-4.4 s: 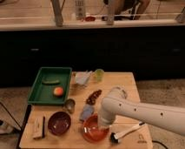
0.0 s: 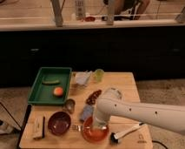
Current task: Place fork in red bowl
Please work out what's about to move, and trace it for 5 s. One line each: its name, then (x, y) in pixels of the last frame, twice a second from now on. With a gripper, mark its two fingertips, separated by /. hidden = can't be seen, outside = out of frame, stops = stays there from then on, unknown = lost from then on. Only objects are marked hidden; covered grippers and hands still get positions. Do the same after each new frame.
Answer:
robot's right gripper: (96, 127)/(95, 125) (94, 129)/(94, 124) (99, 135)/(96, 114) (102, 134)/(99, 112) (103, 134)/(99, 111) stops

